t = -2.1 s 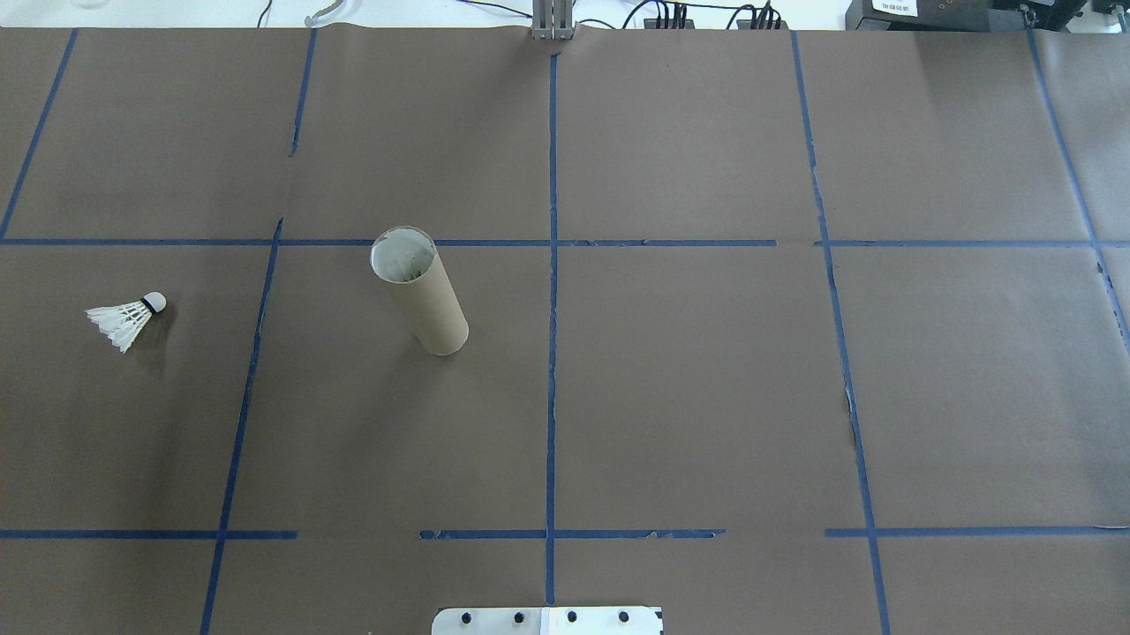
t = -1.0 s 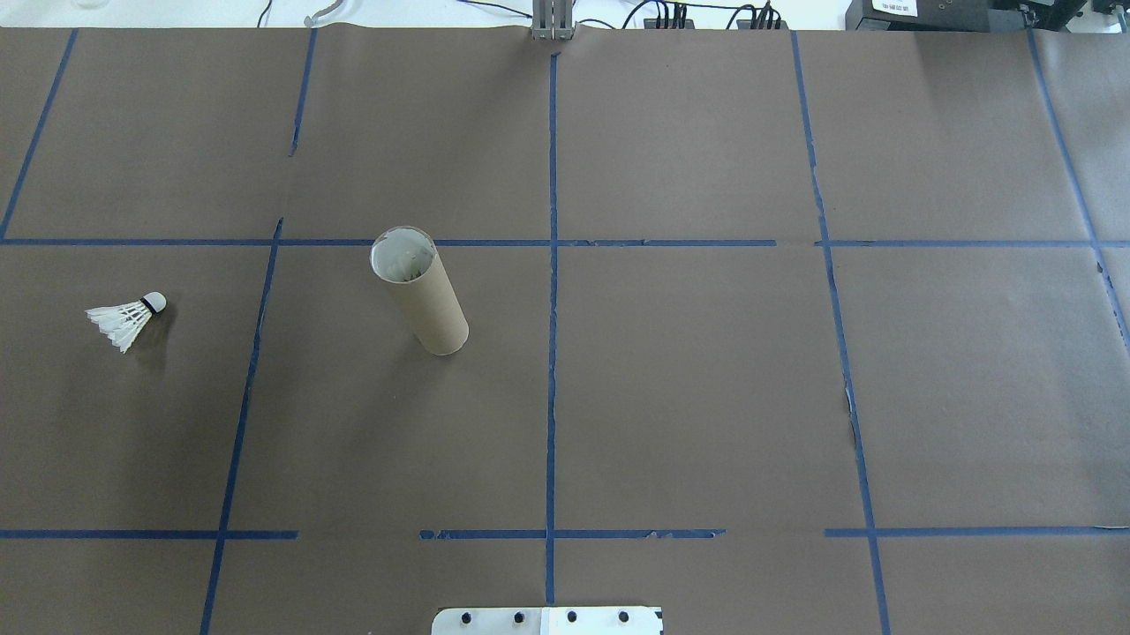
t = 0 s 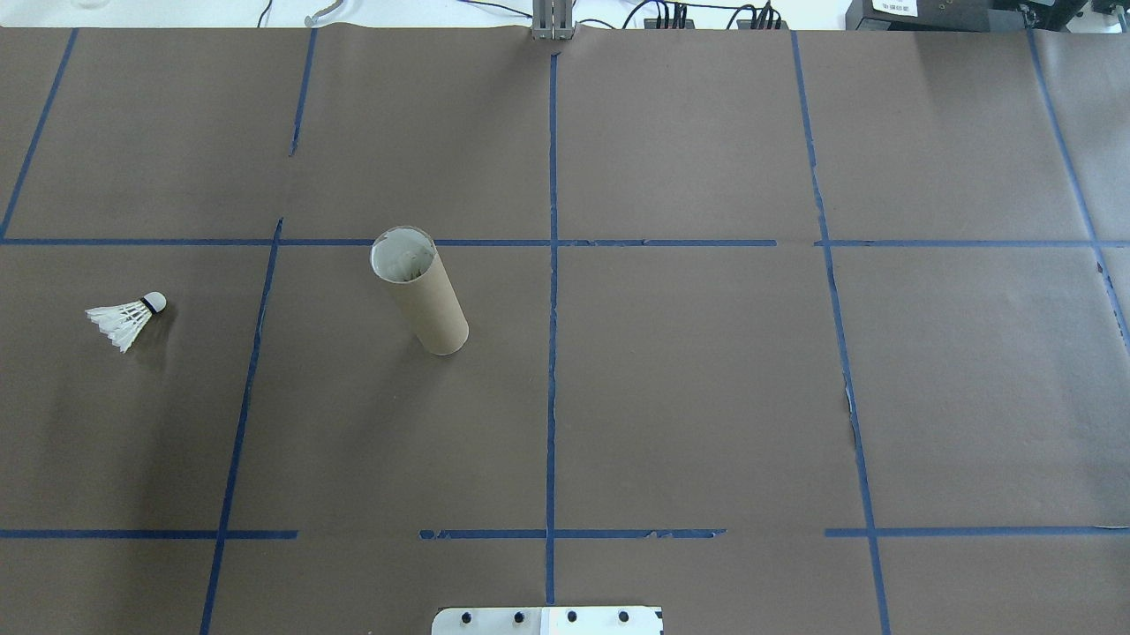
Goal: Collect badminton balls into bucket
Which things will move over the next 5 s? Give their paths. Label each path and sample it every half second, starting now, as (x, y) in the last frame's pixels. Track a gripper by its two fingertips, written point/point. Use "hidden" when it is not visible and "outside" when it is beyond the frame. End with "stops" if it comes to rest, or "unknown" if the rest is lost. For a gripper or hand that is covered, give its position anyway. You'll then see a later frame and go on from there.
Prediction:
white feather shuttlecock: (127, 321) (127, 321) (127, 321) (127, 321) (127, 321) (127, 321) (128, 321) (130, 319) (141, 322) (155, 329) (164, 320)
black gripper: outside outside outside outside (83, 296)/(54, 341) (121, 288)/(93, 334) (130, 290)/(108, 328) (132, 304)/(124, 315) (141, 311)/(134, 318) (153, 316)/(148, 322) (163, 306)/(158, 311)

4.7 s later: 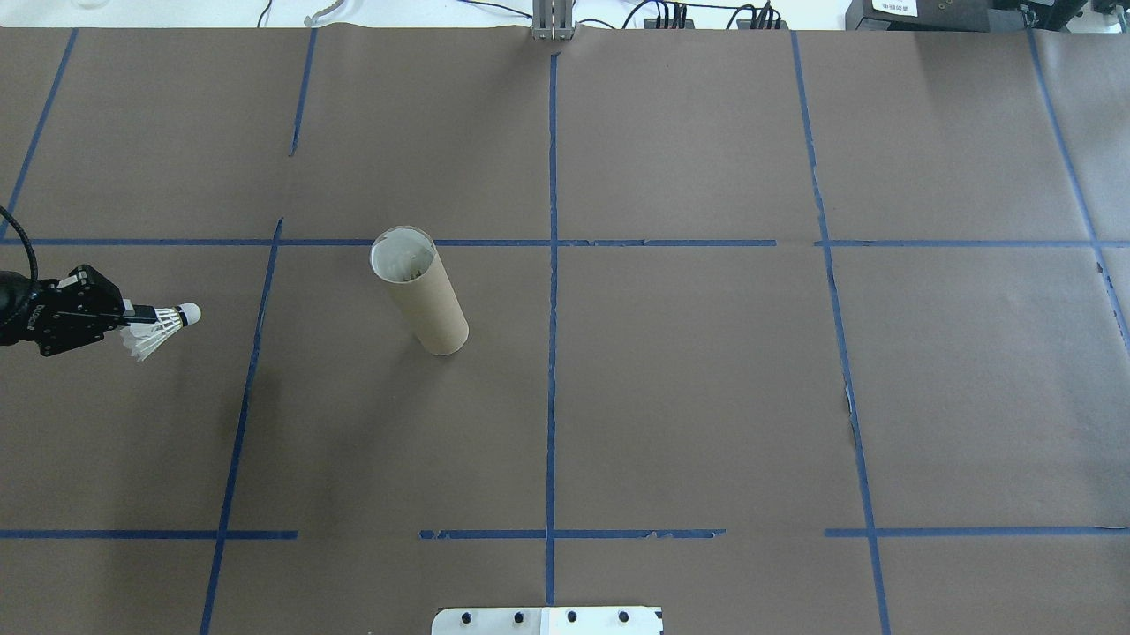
white feather shuttlecock: (159, 328) (167, 316) (171, 305) (181, 272) (194, 216) (211, 171) (248, 190) (317, 222) (383, 253) (400, 258) (404, 258)
black gripper: (157, 314)/(152, 319) (166, 302)/(161, 307) (173, 287)/(170, 294) (189, 254)/(185, 261) (214, 199)/(209, 206) (242, 156)/(237, 161) (285, 180)/(280, 183) (350, 215)/(344, 219) (412, 249)/(405, 253) (426, 254)/(419, 258) (429, 256)/(422, 259)

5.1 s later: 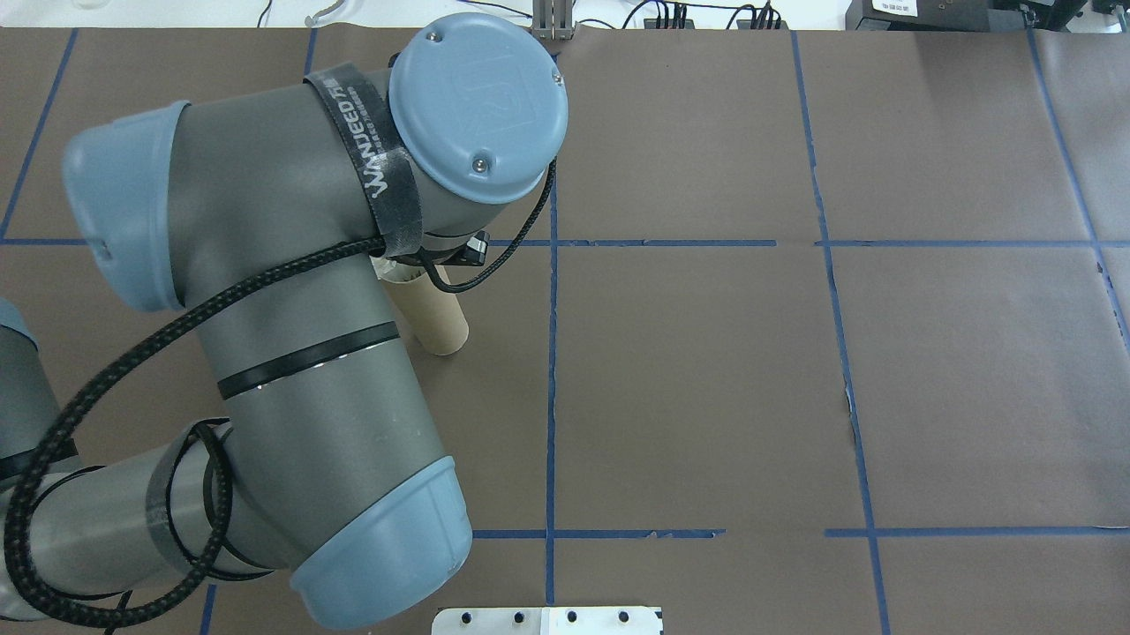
black gripper: (431, 256)/(420, 259) (446, 239)/(408, 248) (430, 209)/(385, 217) (348, 147)/(304, 154) (223, 105)/(182, 112) (122, 101)/(82, 108) (49, 116)/(11, 122) outside outside outside outside

